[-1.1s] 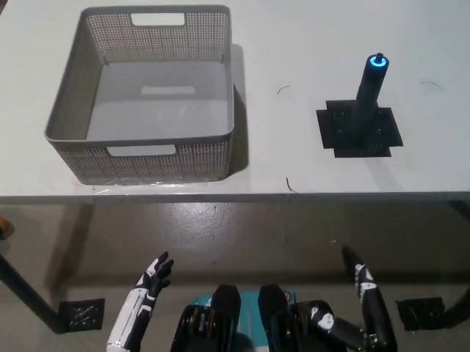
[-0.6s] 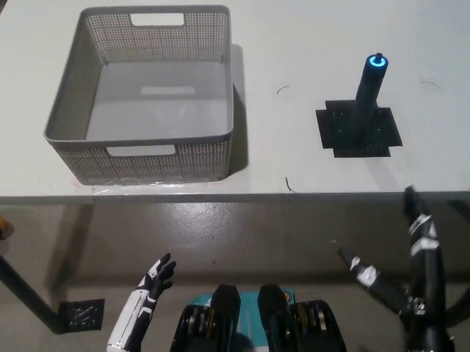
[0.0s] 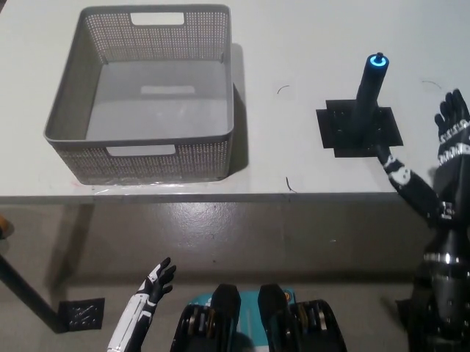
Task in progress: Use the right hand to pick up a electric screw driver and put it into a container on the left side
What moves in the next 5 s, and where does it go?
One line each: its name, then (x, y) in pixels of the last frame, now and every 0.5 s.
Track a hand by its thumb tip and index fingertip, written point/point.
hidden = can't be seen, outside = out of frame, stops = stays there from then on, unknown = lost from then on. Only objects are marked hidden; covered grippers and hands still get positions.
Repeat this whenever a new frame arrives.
black cylindrical electric screwdriver: (368, 99) (368, 99) (368, 99) (368, 99) (368, 99) (368, 99) (355, 95) (353, 98) (351, 71) (315, 23) (219, 4)
left robot hand: (172, 287)/(169, 258) (173, 293)/(170, 264) (175, 292)/(172, 264) (175, 291)/(171, 264) (175, 292)/(171, 264) (176, 293)/(173, 265) (176, 293)/(173, 265) (174, 291)/(171, 264) (173, 293)/(170, 266) (173, 298)/(170, 270) (175, 310)/(172, 282)
right robot hand: (378, 146)/(457, 89) (354, 128)/(422, 81) (350, 120)/(403, 80) (360, 112)/(413, 83) (355, 108)/(406, 78) (336, 89)/(386, 73) (338, 71)/(366, 64) (337, 75)/(365, 66) (331, 47)/(362, 37) (290, 8)/(325, 6) (189, 0)/(222, 0)

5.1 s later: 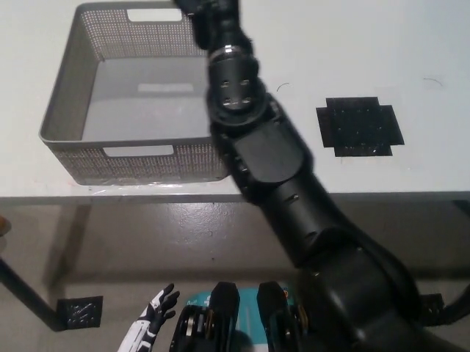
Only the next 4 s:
black cylindrical electric screwdriver: (197, 2) (151, 27) (171, 79) (173, 103) (160, 120) (158, 120) (167, 107) (174, 100) (167, 111)
left robot hand: (175, 312)/(173, 285) (183, 319)/(183, 292) (187, 318)/(187, 291) (190, 318)/(191, 292) (192, 319)/(194, 293) (193, 322)/(195, 296) (192, 324)/(193, 299) (184, 315)/(183, 289) (174, 282)/(168, 254)
right robot hand: (166, 0)/(198, 0) (115, 11)/(147, 7) (145, 65)/(172, 43) (144, 71)/(171, 46) (138, 70)/(173, 34) (177, 62)/(224, 18) (249, 75)/(305, 24) (330, 204)/(384, 140) (336, 287)/(371, 241)

